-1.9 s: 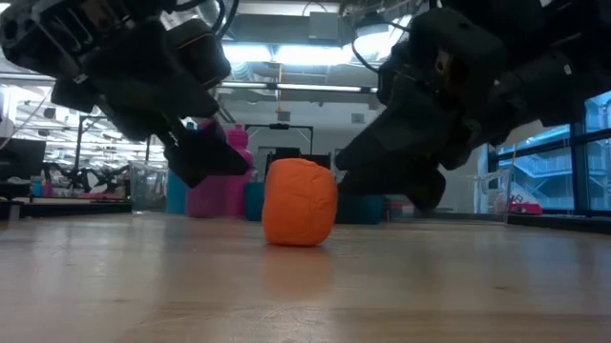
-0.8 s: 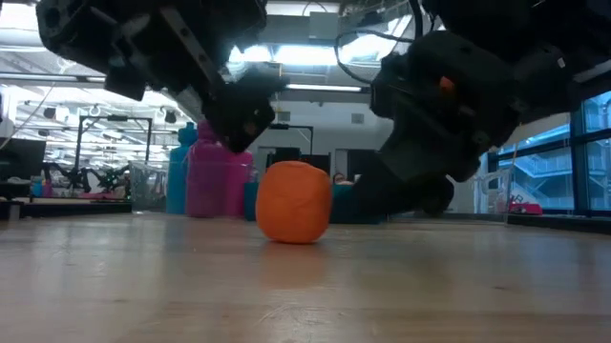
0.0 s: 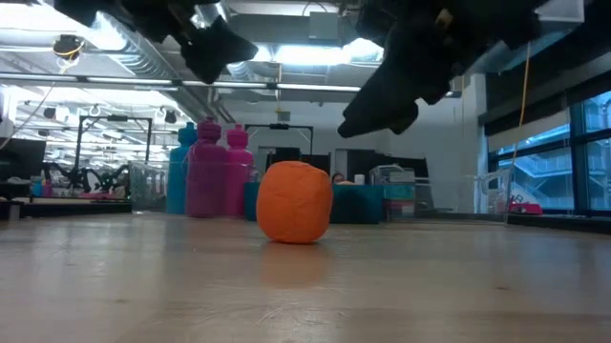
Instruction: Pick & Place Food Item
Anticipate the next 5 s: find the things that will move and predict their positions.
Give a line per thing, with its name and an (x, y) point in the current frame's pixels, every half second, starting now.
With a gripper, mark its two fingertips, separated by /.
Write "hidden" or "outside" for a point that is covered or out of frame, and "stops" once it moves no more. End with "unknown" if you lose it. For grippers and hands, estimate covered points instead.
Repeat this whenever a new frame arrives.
orange plush fruit: (294, 202) (294, 202) (294, 202) (294, 202) (294, 203) (294, 203) (292, 203) (292, 203) (342, 190) (367, 153) (392, 116)
robot's left gripper: (254, 45)/outside (243, 62)/(214, 18) (234, 89)/(208, 57) (232, 56)/(209, 24) (213, 44)/(187, 6) (211, 44)/(184, 5) (211, 46)/(184, 6) (210, 46)/(183, 5) (210, 46)/(183, 5) (210, 46)/(183, 4) (207, 57)/(181, 15)
robot's right gripper: (344, 117)/(340, 133) (367, 137)/(357, 163) (341, 99)/(328, 131) (336, 101)/(326, 128) (310, 125)/(300, 152) (300, 168)/(285, 196) (305, 195)/(291, 222) (306, 199)/(294, 222) (343, 176)/(328, 193) (372, 107)/(361, 116) (402, 53)/(400, 65)

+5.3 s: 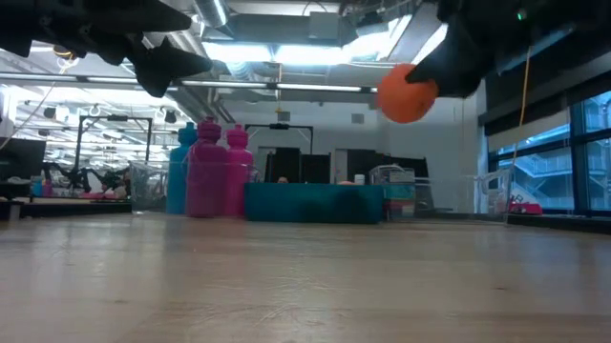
orange plush fruit: (407, 93) (397, 80) (356, 71) (335, 51) (318, 33) (318, 20) (318, 14) (317, 15) (314, 9) stops
robot's left gripper: (210, 60)/(188, 20) (218, 98)/(217, 63) (248, 109)/(253, 68) (273, 81)/(275, 32) (304, 65)/(303, 10) (308, 52)/outside (308, 54)/outside (308, 55)/outside (311, 38)/outside (326, 26)/outside (326, 30)/outside
robot's right gripper: (407, 80)/(408, 96) (403, 67)/(396, 92) (365, 60)/(358, 76) (324, 42)/(323, 51) (320, 25)/(319, 35) (319, 0)/(317, 14) (317, 4)/(316, 17) (317, 8)/(316, 20) (315, 4)/(315, 16) outside/(313, 11) (314, 5)/(314, 15)

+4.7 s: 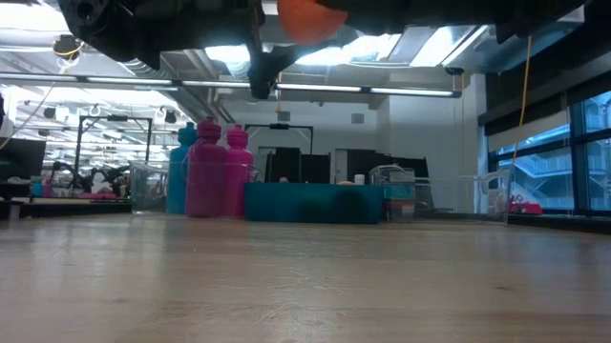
orange plush fruit: (312, 9) (312, 10) (312, 8) (306, 3) (280, 6) (242, 26) (216, 67) (229, 97) (263, 115) (274, 134) (279, 154)
robot's left gripper: (327, 28)/outside (326, 28)/outside (326, 26)/outside (326, 19)/outside (304, 13)/outside (258, 33)/(257, 6) (225, 73)/(224, 49) (224, 109)/(230, 90) (259, 122)/(273, 116) (282, 138)/(298, 139) (280, 156)/(295, 159)
robot's right gripper: (314, 5)/(314, 15) (314, 6)/(314, 15) (314, 3)/(314, 20) outside/(331, 4) (368, 10)/(368, 28) (392, 66)/(395, 82) (419, 54)/(417, 83) (434, 40)/(423, 78) (429, 61)/(419, 98) stops

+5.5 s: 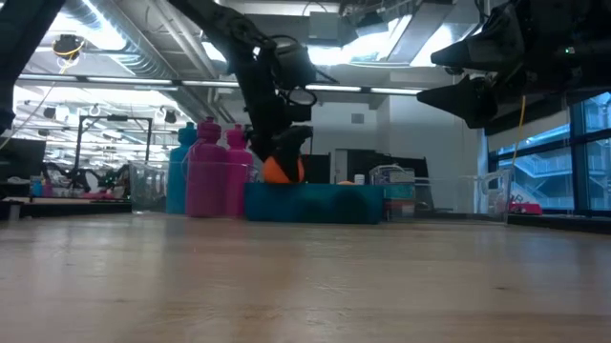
orange plush fruit: (284, 173) (282, 181) (283, 180) (277, 183) (268, 198) stops
robot's left gripper: (276, 170)/(290, 175) (274, 176)/(287, 182) (276, 176)/(291, 182) (270, 177)/(288, 184) (284, 155)/(302, 161) (307, 138)/(324, 135) (327, 53)/(330, 48) outside outside (157, 10)/(157, 9) (153, 37)/(153, 37)
robot's right gripper: (430, 60)/(417, 98) (430, 60)/(417, 98) (429, 61)/(417, 99) (429, 61)/(417, 99) (429, 61)/(417, 99) (422, 65)/(415, 100) (417, 50)/(414, 70) outside outside (500, 37)/(500, 37) (490, 75)/(490, 75)

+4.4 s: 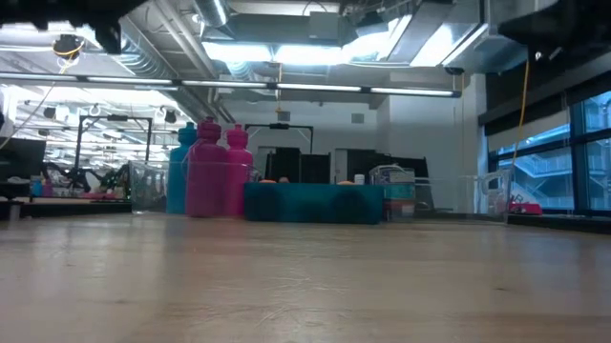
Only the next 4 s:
robot's left gripper: outside (154, 36)/(154, 36) (151, 56)/(151, 56) (154, 66)/(153, 65) stops
robot's right gripper: (500, 27)/(500, 27) (491, 72)/(491, 72) stops

